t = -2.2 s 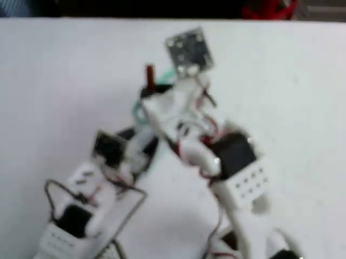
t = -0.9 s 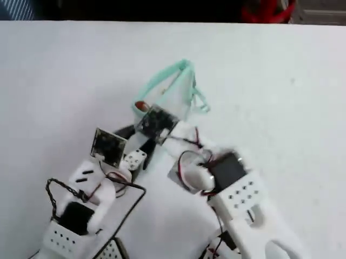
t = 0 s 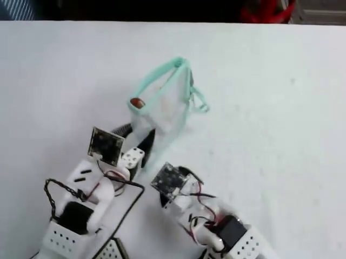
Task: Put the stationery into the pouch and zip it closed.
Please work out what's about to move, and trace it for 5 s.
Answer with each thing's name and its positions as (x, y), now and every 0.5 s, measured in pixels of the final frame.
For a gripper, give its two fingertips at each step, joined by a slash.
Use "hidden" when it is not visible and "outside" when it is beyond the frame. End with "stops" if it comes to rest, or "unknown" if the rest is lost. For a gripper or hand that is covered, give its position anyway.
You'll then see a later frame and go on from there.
clear pouch with mint trim: (162, 110) (162, 110) (162, 110) (162, 110) (164, 111) (167, 113) (168, 114) (171, 114) (171, 114) (169, 113) (169, 111)
dark red pen: (143, 110) (143, 110) (143, 110) (143, 110) hidden hidden hidden hidden hidden (167, 103) (166, 99)
left gripper: (138, 122)/(155, 128) (138, 122)/(155, 128) (138, 122)/(155, 128) (138, 122)/(156, 128) (141, 123)/(157, 130) (144, 125)/(159, 132) (145, 125)/(160, 132) (147, 125)/(162, 133) (146, 125)/(161, 132) (145, 124)/(159, 130) (145, 125)/(156, 130)
right gripper: (163, 176)/(174, 167) (169, 168)/(181, 159) (190, 160)/(203, 151) (190, 137)/(202, 128) (167, 116)/(178, 109) (138, 95)/(148, 91) (144, 98)/(151, 94) (156, 96)/(163, 92) (177, 84)/(185, 80) (206, 69)/(214, 66) (232, 78)/(245, 75)

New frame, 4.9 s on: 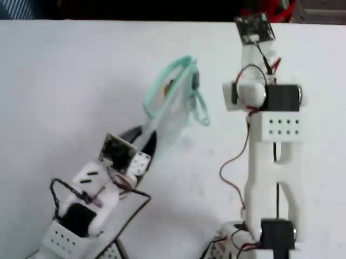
clear pouch with mint trim: (169, 111) (168, 111) (167, 112) (169, 112) (174, 114) (172, 115) (168, 117) stops
dark red pen: (166, 99) (165, 100) (164, 100) (163, 102) (171, 107) hidden hidden hidden hidden hidden hidden
yellow pencil: (166, 99) (165, 100) (164, 100) hidden (174, 104) hidden hidden hidden hidden hidden hidden
left gripper: (145, 125)/(156, 130) (145, 127)/(155, 131) (144, 127)/(154, 132) (146, 128)/(155, 133) (149, 129)/(161, 135) (146, 125)/(162, 129) (142, 120)/(161, 121) (140, 117)/(161, 117) (140, 117)/(159, 117) (140, 118)/(157, 117) (139, 120)/(154, 121)
right gripper: (236, 76)/(248, 73) (215, 85)/(231, 81) (192, 85)/(211, 80) (191, 75)/(202, 71) (209, 59)/(215, 58) (202, 65)/(207, 64) (187, 77)/(193, 74) (177, 85)/(182, 82) (171, 87)/(177, 84) (165, 93)/(171, 90) (153, 112)/(159, 109)

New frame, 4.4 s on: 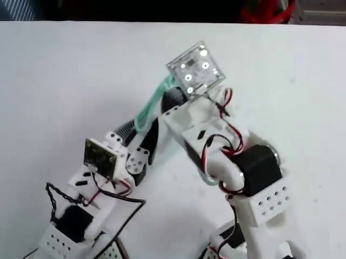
clear pouch with mint trim: (163, 117) (166, 117) (169, 117) (168, 115) (168, 113) (168, 114) (165, 120) (160, 127) (153, 145) (152, 145) (159, 136)
left gripper: (140, 117)/(158, 117) (139, 119)/(155, 120) (139, 121)/(151, 124) (142, 121)/(155, 124) (145, 120)/(159, 122) (147, 123)/(159, 125) (144, 124)/(159, 129) (137, 124)/(159, 132) (126, 127)/(153, 150) (130, 129)/(148, 140) (134, 134)/(146, 139)
right gripper: (167, 89)/(173, 86) (156, 108)/(161, 105) (144, 128)/(150, 124) (149, 127)/(163, 118) (168, 123)/(198, 95) (173, 107)/(212, 61) (164, 108)/(192, 69) (162, 128)/(180, 97) (165, 154)/(183, 132) (174, 147)/(181, 141) (162, 139)/(174, 122)

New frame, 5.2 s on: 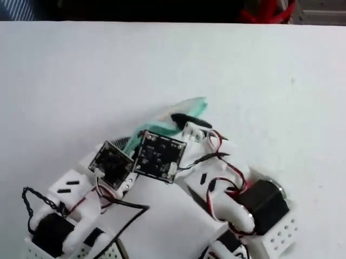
clear pouch with mint trim: (162, 132) (157, 134) (153, 134) (154, 129) (152, 133) (149, 136) (146, 138) (139, 138) (148, 133) (181, 126) (199, 156)
dark red pen: (142, 134) (136, 138) (132, 137) (136, 118) (133, 120) (131, 123) (129, 124) hidden (134, 118) (176, 107) (203, 132)
white pen: hidden hidden hidden hidden hidden hidden hidden hidden hidden (176, 144) (182, 165)
yellow pencil: hidden hidden hidden hidden hidden hidden hidden hidden hidden (189, 141) (193, 168)
green glue stick: hidden hidden hidden hidden hidden hidden hidden hidden hidden (165, 136) (177, 154)
left gripper: (135, 136)/(145, 139) (126, 131)/(147, 146) (117, 128)/(149, 153) (107, 130)/(148, 152) (103, 119)/(130, 134) (99, 107)/(112, 115) (90, 99)/(95, 102) (73, 96)/(79, 99) (71, 101)/(91, 95) (83, 106)/(111, 100) (95, 107)/(119, 104)
right gripper: (157, 136)/(171, 115) (159, 132)/(170, 116) (161, 128)/(170, 118) (163, 127)/(170, 121) (161, 134)/(167, 127) (159, 140)/(164, 134) (158, 145)/(162, 139) (160, 148)/(164, 142) (167, 141)/(171, 134) (213, 117)/(219, 112) (228, 148)/(246, 135)

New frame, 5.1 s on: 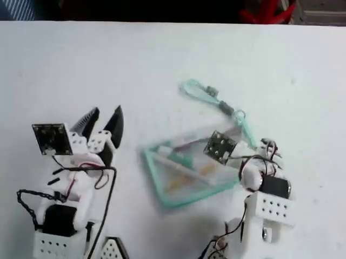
clear pouch with mint trim: (202, 163) (203, 163) (203, 160) (204, 154) (205, 145) stops
dark red pen: (208, 139) (208, 141) (209, 140) (208, 136) (211, 127) (212, 125) stops
white pen: (184, 170) (184, 170) (184, 167) (183, 160) (182, 145) (182, 141) stops
yellow pencil: (195, 175) (196, 173) (196, 171) (196, 166) (192, 154) (191, 151) stops
green glue stick: (180, 158) (180, 158) (180, 156) (181, 149) (182, 135) (182, 131) stops
left gripper: (97, 107)/(120, 105) (84, 104)/(95, 104) (75, 103)/(79, 104) (72, 103)/(75, 104) (71, 104)/(74, 104) (82, 103)/(85, 104) (89, 103)/(92, 104) (91, 104)/(95, 105) (91, 103)/(95, 104) (82, 111)/(85, 112) (77, 122)/(80, 123)
right gripper: (229, 157)/(250, 141) (198, 179)/(211, 168) (176, 189)/(183, 181) (170, 182)/(174, 176) (168, 170)/(172, 166) (177, 161)/(182, 156) (188, 154)/(192, 150) (198, 147)/(202, 145) (197, 146)/(202, 144) (210, 141)/(214, 140) (218, 137)/(223, 137)

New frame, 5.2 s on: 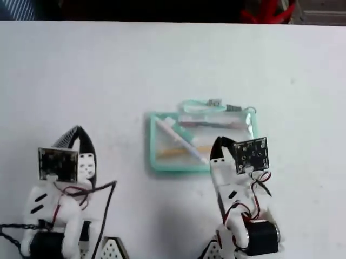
left gripper: (77, 125)/(81, 126) (94, 128)/(97, 129) (96, 138)/(99, 140) (99, 149)/(102, 150) (101, 155)/(104, 156) stops
right gripper: (218, 137)/(223, 137) (202, 138)/(207, 137) (203, 153)/(208, 152) (204, 167)/(209, 166) (205, 177)/(210, 175) (205, 178)/(210, 177) stops

